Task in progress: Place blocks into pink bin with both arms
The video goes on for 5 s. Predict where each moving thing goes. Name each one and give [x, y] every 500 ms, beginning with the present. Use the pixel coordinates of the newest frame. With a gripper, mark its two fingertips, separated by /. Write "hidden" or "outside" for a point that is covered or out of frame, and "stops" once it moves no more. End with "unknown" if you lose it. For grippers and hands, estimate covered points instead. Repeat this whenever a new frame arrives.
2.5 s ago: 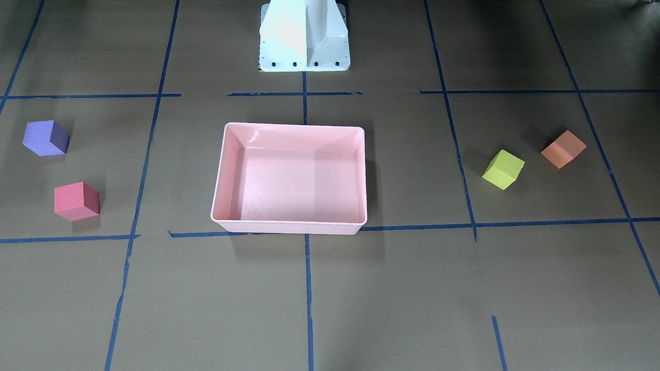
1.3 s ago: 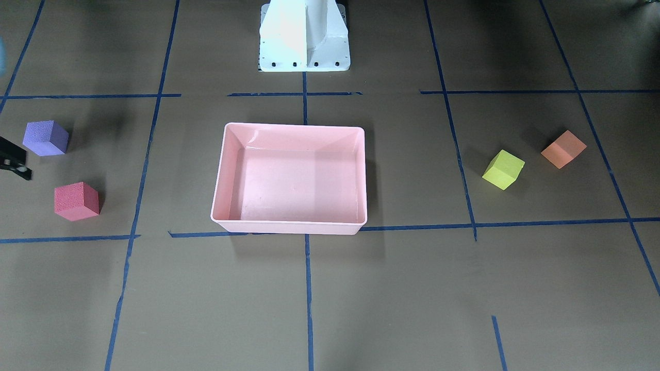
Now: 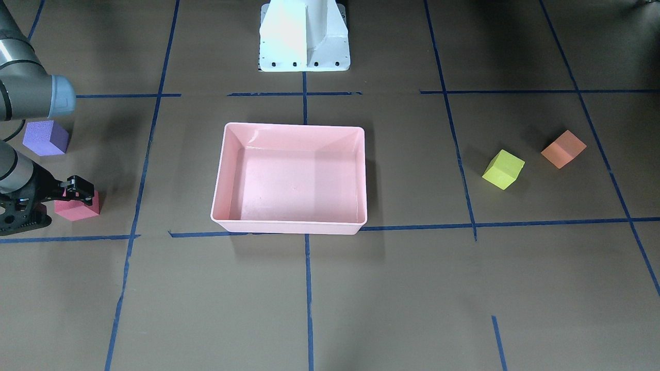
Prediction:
red block: [77, 201] [77, 201] [117, 199] [157, 198] [197, 196] [247, 176] [269, 164] [274, 157] stops
robot's left gripper: outside outside outside outside outside outside outside outside/[643, 130] [590, 160]/[554, 140] [543, 167]/[510, 149] [528, 167]/[496, 149]
robot's right gripper: [91, 202]/[49, 211] [98, 196]/[58, 204] [104, 197]/[77, 203] [143, 204]/[115, 208] [215, 193]/[188, 192] [276, 170]/[245, 166] [266, 165]/[221, 161] [168, 181]/[117, 185] [32, 184]/outside outside outside

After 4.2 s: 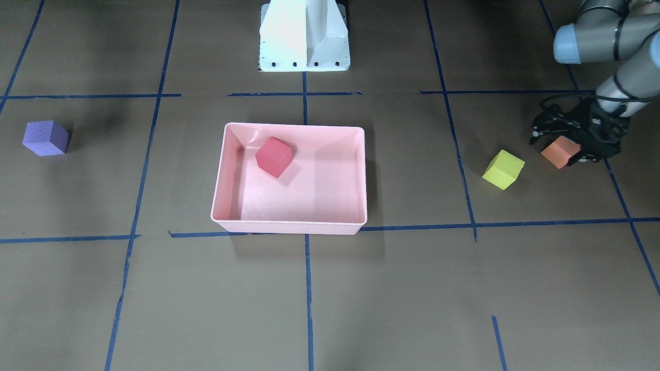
yellow block: [503, 169] [503, 169] [503, 169] [502, 169] [492, 170] [472, 174] [432, 175] [379, 175] [327, 175] stops
robot's left gripper: [568, 164]/[533, 144] [533, 166]/[500, 148] [527, 169]/[495, 152] [519, 177]/[488, 161] [508, 173]/[488, 162] [493, 176]/[472, 167] [426, 165]/[401, 160] [348, 138]/[313, 133] [346, 136]/[305, 131] stops
robot's right gripper: outside outside outside outside outside outside outside outside outside [11, 116]/outside [42, 125]/[3, 132]

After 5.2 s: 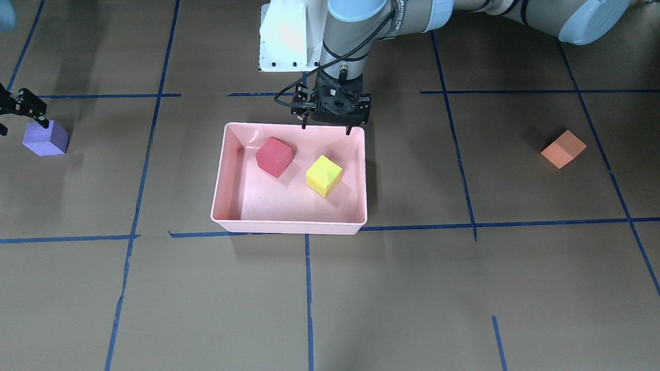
purple block: [45, 138] [45, 138] [45, 138] [64, 142] [94, 148] [123, 154] [211, 166] [251, 176] [246, 174] stops
robot's left gripper: [345, 134]/[305, 129] [345, 134]/[305, 128] [345, 133]/[306, 128] [345, 133]/[306, 128] [355, 134]/[316, 127] [396, 137]/[358, 124] [450, 149]/[411, 132] [460, 151]/[422, 133] [473, 145]/[434, 128] [516, 133]/[477, 119] [569, 129]/[531, 112]
robot's right gripper: [46, 126]/[8, 133] [53, 128]/[16, 135] [61, 134]/[24, 141] [63, 137]/[39, 142] [84, 137]/[61, 144] [143, 150]/[116, 154] [234, 157]/[206, 156] [287, 174]/[245, 170] [279, 169]/[237, 167] [218, 169]/[171, 171] [91, 153]/[38, 166]

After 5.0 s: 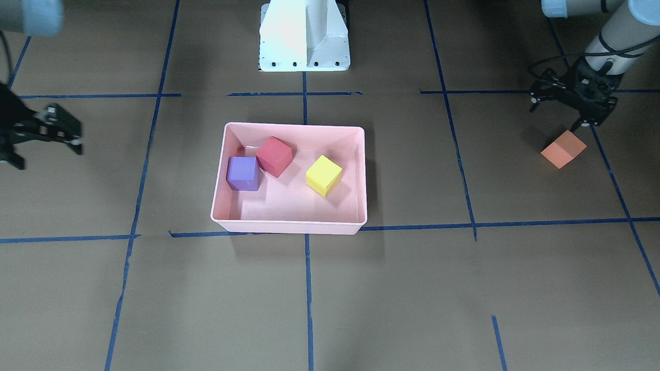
orange block: [563, 149] [563, 149] [563, 150] [563, 150] [563, 150] [563, 151] [562, 152] [558, 157] [545, 171] hidden hidden
robot's left gripper: [571, 130]/[533, 112] [590, 148]/[557, 127] [589, 156]/[560, 132] [589, 158]/[561, 135] [589, 159]/[561, 137] [582, 170]/[553, 149] [564, 168]/[545, 154] [568, 170]/[549, 156] [560, 184]/[536, 171] [488, 188]/[460, 179] [373, 164]/[345, 162]
robot's right gripper: [82, 152]/[29, 166] outside outside outside outside outside outside outside outside outside outside

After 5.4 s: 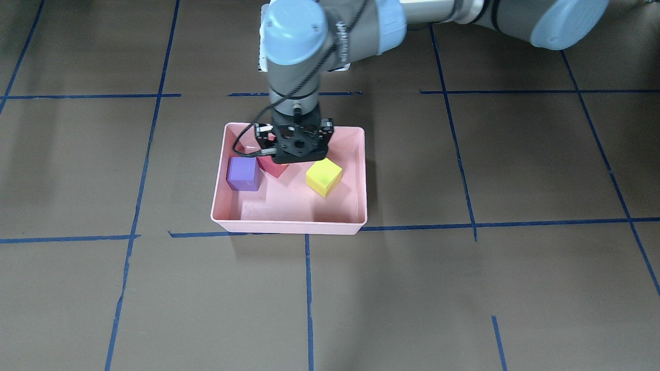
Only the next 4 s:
robot's left gripper: [310, 158]/[283, 160] [292, 149]/[256, 154] [319, 151]/[277, 152] [409, 161]/[367, 155] [556, 184]/[508, 169] outside/[631, 149] outside/[655, 122] outside outside

